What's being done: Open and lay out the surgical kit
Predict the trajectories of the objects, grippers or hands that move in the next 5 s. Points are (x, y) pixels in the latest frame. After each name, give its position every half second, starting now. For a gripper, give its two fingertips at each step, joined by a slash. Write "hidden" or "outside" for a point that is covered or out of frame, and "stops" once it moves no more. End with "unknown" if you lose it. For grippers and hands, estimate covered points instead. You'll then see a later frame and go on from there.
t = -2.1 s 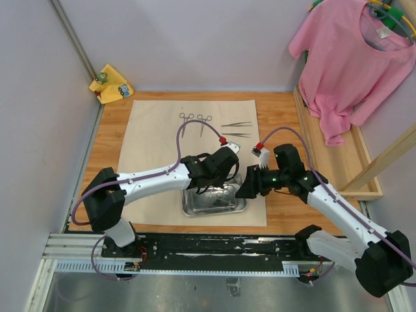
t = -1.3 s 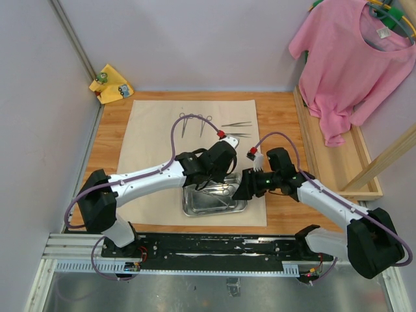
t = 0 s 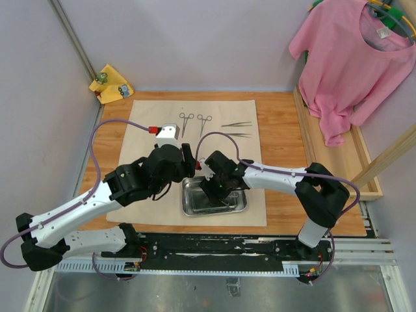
robot's left gripper: (180, 160)/(195, 160) (179, 161)/(194, 161) (180, 161)/(194, 162) (181, 164)/(195, 164) (172, 162)/(186, 161) (172, 163)/(186, 162) (171, 163)/(185, 163) (171, 163)/(185, 163) (171, 163)/(185, 163) (171, 171)/(184, 170) (181, 178)/(192, 179)
robot's right gripper: (211, 202)/(218, 194) (211, 198)/(213, 195) (213, 195)/(214, 195) (210, 197)/(216, 188) (209, 201)/(214, 193) (210, 198)/(215, 190) (209, 199)/(209, 198) (208, 196)/(208, 195) (207, 193)/(207, 192) (209, 183)/(209, 182) (211, 176)/(211, 176)

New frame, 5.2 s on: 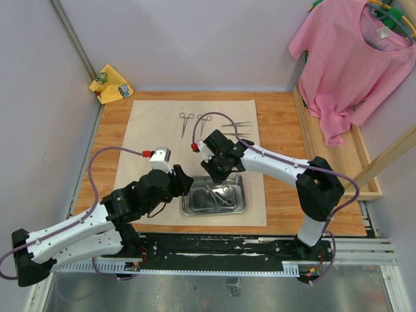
steel ring-handled forceps: (218, 198) (218, 198) (218, 198) (218, 197) (215, 193) (212, 189) (205, 176) (198, 174) (193, 176) stops
robot's left gripper: (181, 178)/(193, 178) (179, 177)/(190, 177) (176, 177)/(187, 177) (176, 177)/(187, 177) (176, 177)/(187, 177) (179, 179)/(190, 179) (189, 186)/(199, 189) (193, 181)/(203, 189) (193, 180)/(200, 189) (194, 179)/(201, 188) (195, 180)/(199, 185)
robot's right gripper: (214, 182)/(216, 179) (209, 192)/(214, 186) (207, 192)/(213, 187) (207, 188)/(208, 188) (203, 183)/(203, 183) (199, 180)/(200, 179) (196, 162)/(197, 162) (191, 162)/(191, 162) (187, 160)/(187, 161) (187, 163)/(187, 163) (184, 165)/(184, 165)

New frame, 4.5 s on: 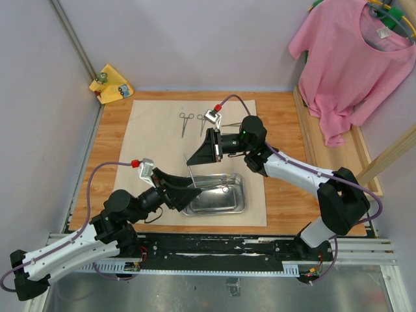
steel ring-handled forceps: (192, 176) (190, 177) (195, 204) (202, 236) (203, 238) (203, 238) (203, 238) (203, 238) (203, 236) (202, 233) (201, 212)
robot's left gripper: (194, 179)/(201, 188) (195, 180)/(199, 185) (197, 181)/(199, 183) (194, 177)/(196, 178) (179, 170)/(183, 170) (155, 165)/(161, 164) (150, 166)/(155, 165) stops
robot's right gripper: (187, 163)/(187, 163) (184, 165)/(184, 165) (184, 165)/(183, 165) (190, 165)/(191, 165) (211, 214)/(213, 211) (196, 233)/(199, 228) (188, 233)/(191, 226) (187, 231)/(188, 229) (189, 230)/(189, 229) (187, 225)/(187, 225) (189, 207)/(189, 206)

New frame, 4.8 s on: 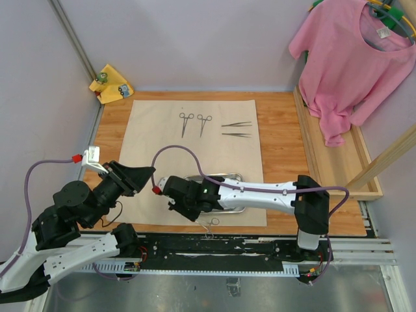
steel ring-handled forceps: (203, 224) (195, 188) (186, 152) (195, 150) (205, 149) (204, 142) (201, 134) (200, 130) (200, 132) stops
robot's left gripper: (150, 167)/(154, 166) (149, 167)/(153, 166) (151, 169)/(155, 168) (172, 175)/(182, 174) (176, 149)/(187, 145) (196, 147)/(203, 150) (193, 140)/(198, 142) (199, 138)/(202, 139) (198, 136)/(201, 138) (200, 137)/(202, 137) (202, 136)/(203, 136)
robot's right gripper: (187, 215)/(188, 214) (191, 166)/(191, 166) (178, 139)/(179, 139) (191, 140)/(192, 140) (200, 134)/(201, 134) (202, 129)/(202, 129) (196, 118)/(196, 119) (197, 116)/(197, 116) (197, 117)/(197, 118) (195, 119)/(195, 119) (195, 122)/(194, 122)

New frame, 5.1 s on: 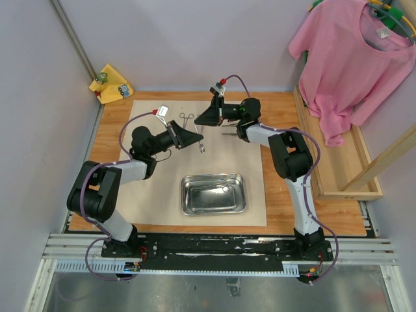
steel ring-handled forceps: (199, 135) (199, 138) (201, 142) (207, 149) (211, 156) (211, 159) (211, 159) (213, 154) (221, 134) (225, 113) (220, 113)
robot's left gripper: (202, 137)/(203, 137) (203, 139)/(203, 139) (202, 140)/(204, 139) (208, 152)/(211, 153) (212, 158)/(215, 160) (213, 161)/(215, 162) (213, 162)/(216, 164) (210, 155)/(220, 160) (206, 130)/(216, 129) (204, 139)/(210, 136) (201, 132)/(203, 129)
robot's right gripper: (195, 122)/(194, 122) (197, 123)/(197, 125) (220, 124)/(219, 129) (225, 139)/(229, 140) (215, 144)/(220, 145) (214, 146)/(218, 147) (214, 148)/(214, 148) (215, 147)/(215, 147) (234, 121)/(234, 121) (245, 105)/(245, 105) (237, 110)/(237, 110)

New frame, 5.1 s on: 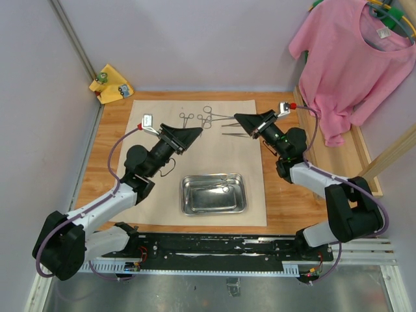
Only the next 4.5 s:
steel ring-handled forceps: (219, 118) (215, 120) (211, 121) (207, 121) (213, 127) (219, 146) (221, 159) (223, 159) (224, 159) (221, 147)
robot's left gripper: (200, 131)/(201, 128) (199, 130)/(200, 127) (199, 132)/(201, 129) (200, 128)/(200, 128) (201, 125)/(201, 125) (206, 149)/(206, 149) (210, 157)/(210, 157) (212, 156)/(212, 156) (212, 156)/(212, 156) (208, 147)/(212, 146)
robot's right gripper: (235, 115)/(235, 115) (232, 117)/(231, 117) (228, 119)/(228, 119) (224, 121)/(224, 122) (238, 134)/(238, 138) (242, 150)/(246, 146) (229, 163)/(230, 162) (219, 171)/(219, 171) (219, 170)/(219, 169) (219, 162)/(219, 162)

